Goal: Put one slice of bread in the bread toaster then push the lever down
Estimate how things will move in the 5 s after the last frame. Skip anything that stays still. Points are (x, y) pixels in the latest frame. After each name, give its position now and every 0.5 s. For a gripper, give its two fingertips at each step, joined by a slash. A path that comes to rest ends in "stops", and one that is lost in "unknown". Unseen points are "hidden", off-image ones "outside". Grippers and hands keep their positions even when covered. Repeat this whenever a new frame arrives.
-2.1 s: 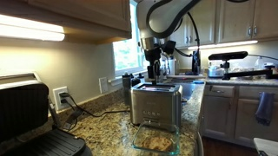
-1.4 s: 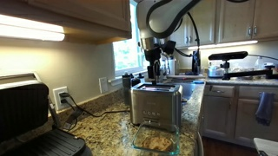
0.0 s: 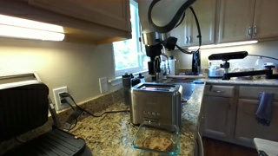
gripper: (158, 72)/(155, 80) (163, 73)/(159, 81) (167, 73)/(163, 80) (171, 71)/(168, 78) (175, 71)/(172, 78) (180, 73)/(177, 80) (184, 74)/(182, 81) (186, 78)/(185, 83) (186, 82)/(186, 82) (187, 84)/(186, 84) (187, 84)/(186, 85)

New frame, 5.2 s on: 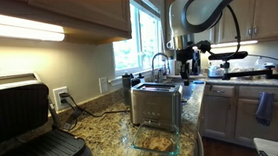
gripper: (187, 84)/(186, 85) (187, 85)/(187, 86) (187, 88)/(187, 88) (187, 90)/(187, 90) (186, 92)/(186, 92) (186, 93)/(186, 93) (185, 92)/(185, 93) (185, 93)/(185, 93) (186, 95)/(185, 96) (187, 96)/(186, 96) (187, 99)/(187, 99)

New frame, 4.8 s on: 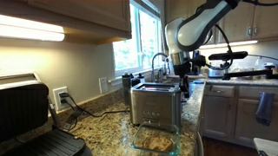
gripper: (187, 97)/(187, 97) (187, 99)/(187, 100) (187, 99)/(187, 100) (187, 100)/(187, 101) (187, 100)/(187, 101) (188, 100)/(188, 102) (189, 101)/(188, 103) (189, 98)/(188, 104) (189, 101)/(189, 104) stops

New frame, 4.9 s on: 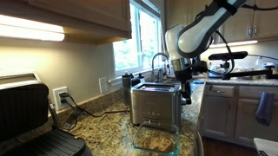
black toaster lever: (184, 102) (184, 102) (184, 102) (183, 103) (182, 105) (180, 106) (180, 108) (179, 109) stops
gripper: (189, 102)/(189, 103) (187, 99)/(187, 100) (185, 96)/(185, 96) (185, 96)/(184, 96) (184, 96)/(184, 97) (184, 102)/(184, 103) (183, 106)/(183, 107) (183, 107)/(183, 108) stops

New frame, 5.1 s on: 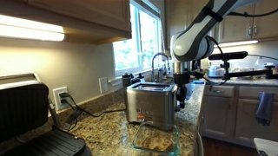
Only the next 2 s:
gripper: (182, 107)/(182, 107) (186, 103)/(186, 103) (191, 99)/(191, 99) (197, 95)/(197, 96) (199, 92)/(199, 96)

